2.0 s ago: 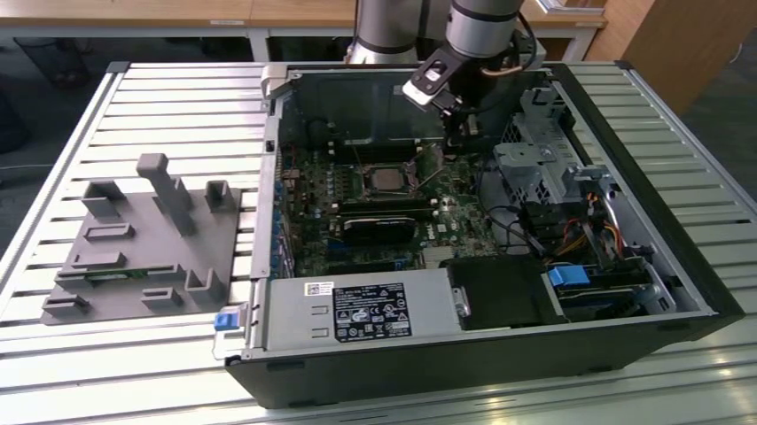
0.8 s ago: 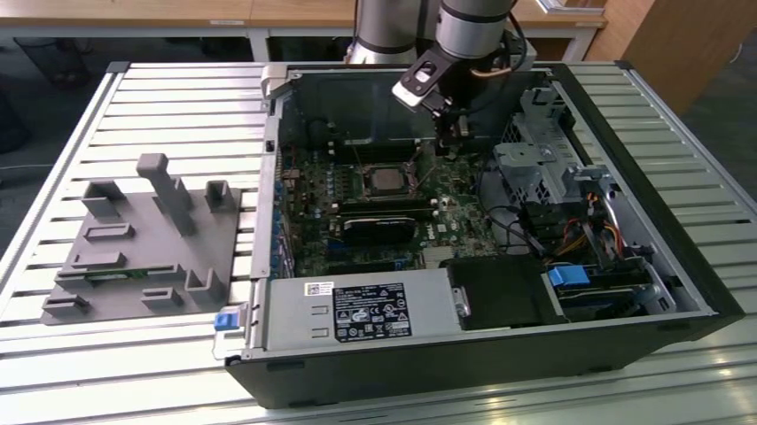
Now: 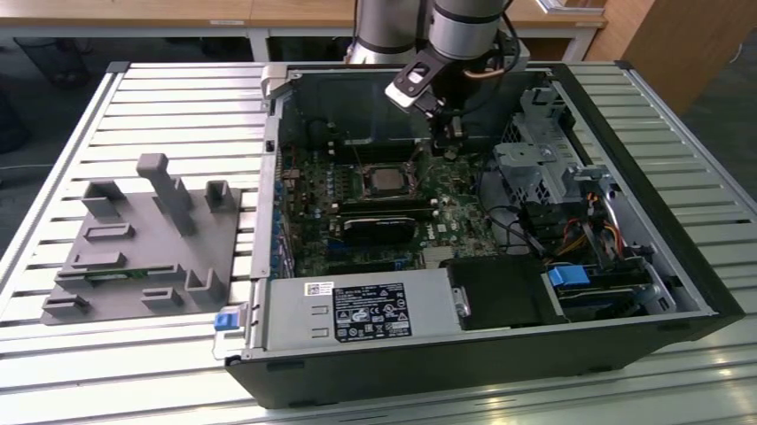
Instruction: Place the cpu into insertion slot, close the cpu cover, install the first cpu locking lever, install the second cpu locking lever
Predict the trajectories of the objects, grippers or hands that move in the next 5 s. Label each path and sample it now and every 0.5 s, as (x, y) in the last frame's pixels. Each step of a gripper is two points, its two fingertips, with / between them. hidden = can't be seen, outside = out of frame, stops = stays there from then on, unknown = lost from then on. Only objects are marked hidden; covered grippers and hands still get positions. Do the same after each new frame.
metal cpu socket cover: (420, 162) (417, 161) (414, 161) (411, 161) (408, 161) (393, 170) (388, 177) stops
gripper: (437, 158)/(437, 157) (433, 158)/(433, 158) (429, 158)/(429, 158) (426, 159)/(426, 159) (422, 159)/(422, 159) (419, 160)/(419, 160) (416, 160)/(416, 160) (414, 162)/(414, 162) (412, 165)/(412, 164) (408, 166)/(408, 165) (405, 167)/(405, 166)

